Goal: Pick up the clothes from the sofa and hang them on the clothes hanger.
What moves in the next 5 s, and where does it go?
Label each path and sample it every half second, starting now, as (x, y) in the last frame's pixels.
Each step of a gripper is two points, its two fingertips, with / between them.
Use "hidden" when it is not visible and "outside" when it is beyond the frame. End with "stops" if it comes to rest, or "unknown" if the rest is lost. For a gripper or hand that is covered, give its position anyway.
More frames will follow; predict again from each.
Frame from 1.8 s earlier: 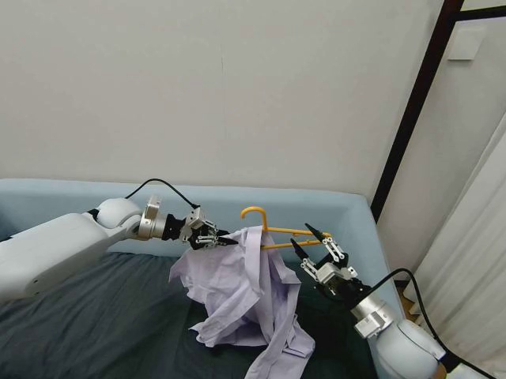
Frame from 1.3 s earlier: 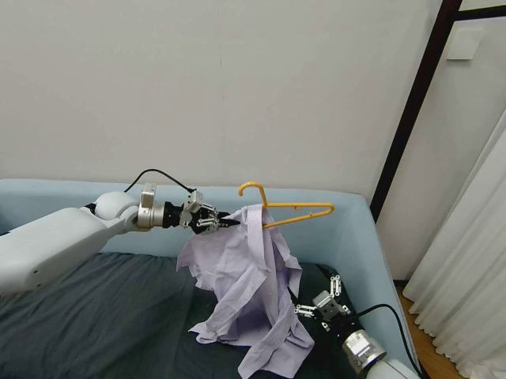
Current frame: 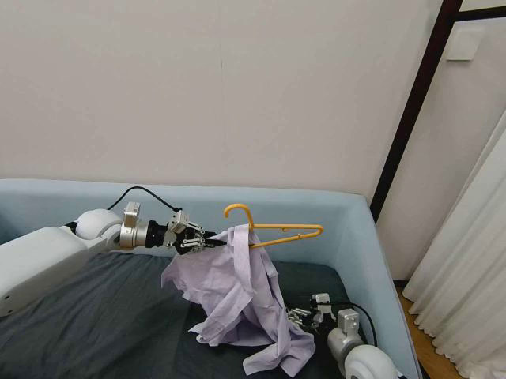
lavender shirt: (239, 296) (237, 297) (234, 299) (232, 301) (234, 300) (239, 295) (240, 287) (247, 280) (251, 276) (250, 271) (248, 261)
orange plastic hanger: (255, 232) (253, 236) (252, 240) (249, 242) (243, 242) (232, 242) (222, 246) (217, 253) (210, 261) (208, 250) (218, 205)
robot's left gripper: (223, 239)/(223, 242) (219, 245)/(219, 247) (221, 247)/(221, 250) (218, 250)/(218, 252) (210, 249)/(210, 251) (206, 248)/(206, 251) (191, 250)/(191, 252) (186, 259)/(185, 262) (180, 263)/(180, 266) (179, 254)/(178, 256) (192, 216)/(193, 218)
robot's right gripper: (311, 298)/(286, 301) (301, 307)/(277, 310) (289, 314)/(274, 316) (278, 316)/(276, 316) (288, 298)/(288, 298) (307, 264)/(307, 264) (327, 228)/(326, 228) (334, 199)/(334, 199) (339, 184)/(339, 184) (343, 177)/(343, 177) (321, 195)/(321, 195)

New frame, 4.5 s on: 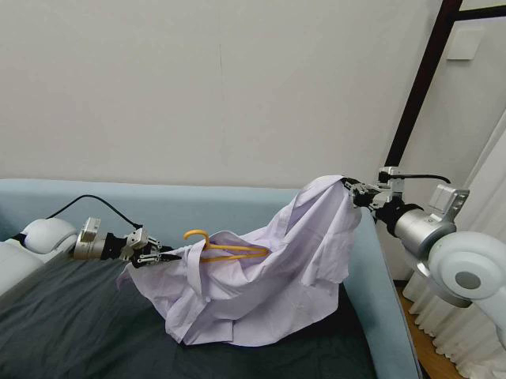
lavender shirt: (250, 271) (248, 261) (259, 254) (269, 262) (258, 259) (251, 258) (260, 266) (269, 272) (274, 275) (273, 277) (279, 275)
orange plastic hanger: (208, 250) (218, 205) (213, 217) (226, 225) (226, 201) (231, 185) (262, 197) (289, 209) (297, 214) stops
robot's left gripper: (179, 254)/(178, 256) (192, 216)/(193, 218) (187, 221)/(187, 224) (193, 239)/(193, 242) (200, 192)/(201, 194) (196, 194)/(197, 196) (221, 201)/(222, 203) (260, 215)/(260, 217) (260, 219)/(260, 221) (258, 228)/(258, 230) (264, 226)/(264, 228)
robot's right gripper: (343, 177)/(343, 177) (321, 195)/(321, 195) (346, 152)/(346, 152) (362, 132)/(362, 132) (314, 203)/(314, 203) (332, 256)/(318, 258) (333, 219)/(301, 226) (335, 223)/(302, 232) (334, 228)/(312, 233) (326, 231)/(322, 232) (320, 227)/(320, 228)

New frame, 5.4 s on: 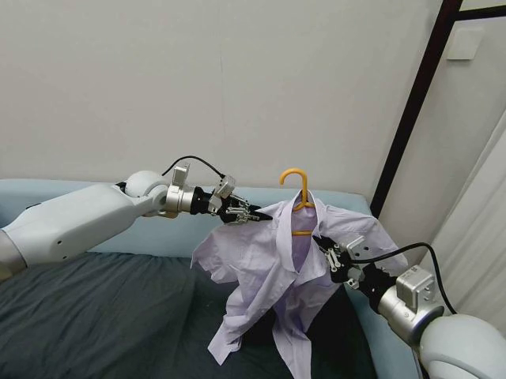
lavender shirt: (288, 271) (291, 272) (287, 272) (280, 269) (282, 271) (289, 275) (292, 281) (293, 285) (295, 289) (298, 286) (301, 280)
orange plastic hanger: (304, 210) (309, 212) (305, 211) (297, 208) (296, 210) (297, 217) (303, 225) (304, 229) (306, 234) (306, 229) (306, 218)
robot's left gripper: (269, 216)/(269, 217) (274, 216)/(274, 218) (269, 214)/(269, 216) (259, 209)/(260, 211) (257, 213)/(257, 215) (262, 218)/(262, 220) (268, 226)/(268, 228) (270, 230)/(270, 232) (270, 232)/(269, 234) (263, 222)/(262, 228) (258, 202)/(257, 222)
robot's right gripper: (316, 237)/(316, 237) (318, 239)/(318, 239) (320, 238)/(315, 240) (335, 224)/(310, 237) (359, 203)/(323, 221) (375, 193)/(351, 213) (360, 221)/(342, 246) (348, 236)/(338, 252) (340, 247)/(338, 250) (338, 245)/(336, 248) (335, 236)/(334, 238)

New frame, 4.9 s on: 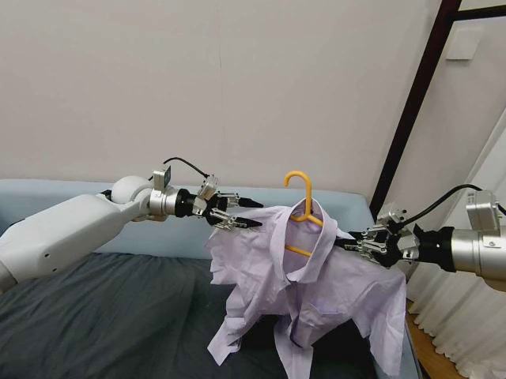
lavender shirt: (301, 282) (310, 265) (335, 247) (355, 241) (353, 241) (350, 241) (351, 240) (351, 240) (349, 241) (347, 243) (343, 249)
orange plastic hanger: (305, 223) (318, 195) (343, 167) (357, 156) (353, 156) (350, 156) (353, 156) (354, 156) (354, 156) (354, 156) (351, 163)
robot's left gripper: (259, 207)/(258, 224) (241, 161)/(248, 184) (252, 161)/(272, 177) (289, 174)/(316, 185) (296, 181)/(318, 187) (310, 182)/(316, 184) (324, 165)/(324, 165) (319, 170)/(319, 170) (310, 180)/(327, 182) (226, 217)/(256, 224) (174, 258)/(203, 260)
robot's right gripper: (336, 238)/(335, 240) (346, 212)/(345, 214) (375, 177)/(372, 178) (381, 174)/(378, 174) (378, 175)/(375, 175) (376, 175)/(373, 175) (378, 175)/(375, 175) (377, 174)/(374, 175) (378, 172)/(376, 172) (381, 171)/(378, 171) (375, 181)/(372, 182)

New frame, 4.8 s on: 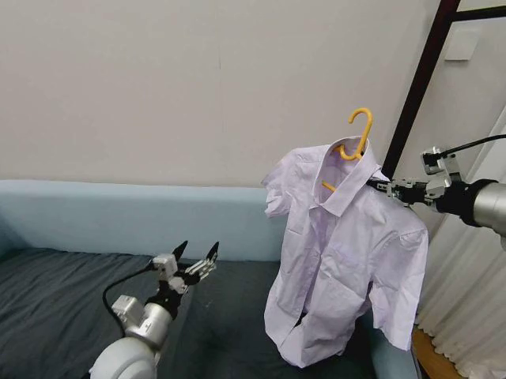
lavender shirt: (343, 248) (342, 249) (337, 253) (358, 206) (394, 163) (414, 163) (431, 160) (429, 150) (423, 150) (420, 146) (418, 148)
orange plastic hanger: (351, 163) (352, 164) (348, 171) (385, 120) (438, 71) (459, 64) (475, 56) (464, 45) (459, 42) (455, 38) (454, 43)
robot's left gripper: (186, 245)/(214, 246) (167, 271)/(198, 274) (160, 274)/(192, 275) stops
robot's right gripper: (375, 181)/(372, 181) (374, 182)/(372, 182) (371, 188)/(368, 189) (391, 157)/(388, 156) (465, 87)/(461, 87) outside outside/(504, 62) (491, 49)/(487, 49) (475, 45)/(471, 46) (469, 41)/(465, 41) (466, 49)/(462, 50)

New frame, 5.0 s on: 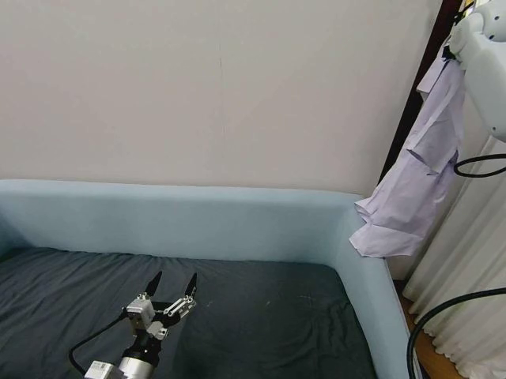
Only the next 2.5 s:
lavender shirt: (418, 148) (417, 148) (408, 146) stops
orange plastic hanger: (454, 43) (451, 45) (445, 49) (442, 52) stops
robot's right gripper: (466, 49)/(462, 50) (463, 53)/(457, 54) (456, 40)/(425, 46) (366, 107)/(334, 109) (385, 223)/(352, 224) (417, 283)/(374, 282)

